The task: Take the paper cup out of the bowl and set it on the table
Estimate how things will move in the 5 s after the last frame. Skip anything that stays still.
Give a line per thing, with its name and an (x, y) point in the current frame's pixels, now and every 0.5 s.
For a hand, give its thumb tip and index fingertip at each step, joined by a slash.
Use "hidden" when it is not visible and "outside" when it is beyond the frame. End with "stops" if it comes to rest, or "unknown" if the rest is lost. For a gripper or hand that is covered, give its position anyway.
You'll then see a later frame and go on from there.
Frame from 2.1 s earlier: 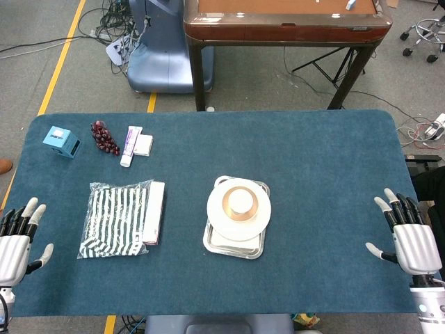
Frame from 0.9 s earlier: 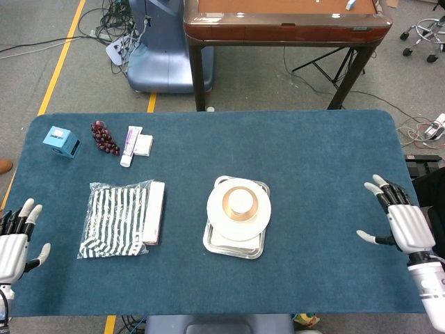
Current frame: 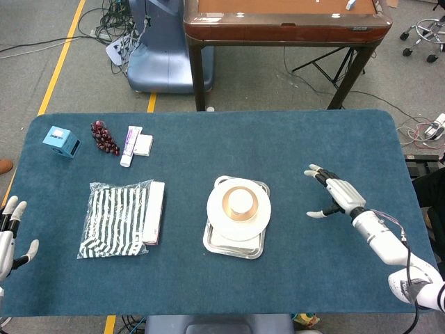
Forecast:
white paper cup: (241, 202) (241, 202) (241, 202) (241, 202) (241, 202) (241, 202) (241, 203) (241, 203) (243, 200) (251, 198) (270, 200)
right hand: (308, 214)/(306, 173) (290, 217)/(284, 178) (277, 218)/(270, 179) (267, 218)/(258, 183) (259, 218)/(250, 185) (251, 217)/(242, 186) (247, 215)/(240, 188) (246, 213)/(241, 189) (247, 210)/(242, 185) (255, 208)/(249, 182) (274, 212)/(270, 185)

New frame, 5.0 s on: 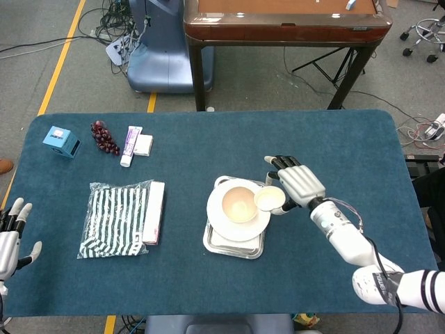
white paper cup: (268, 200) (296, 210) (317, 225) (325, 232) stops
left hand: (39, 243)/(30, 205) (43, 243)/(35, 205) (44, 243)/(35, 205) (44, 243)/(36, 205) (44, 243)/(35, 204) (41, 242)/(32, 204) (41, 241)/(31, 203) (42, 241)/(32, 203) (46, 240)/(38, 202) (56, 239)/(51, 200) (67, 237)/(66, 198)
right hand: (273, 212)/(268, 184) (298, 223)/(295, 195) (320, 238)/(317, 210) (328, 245)/(325, 219) (327, 244)/(325, 219) (324, 243)/(320, 216) (327, 246)/(318, 205) (337, 244)/(329, 197) (375, 248)/(374, 199) (412, 256)/(423, 209) (419, 266)/(435, 222)

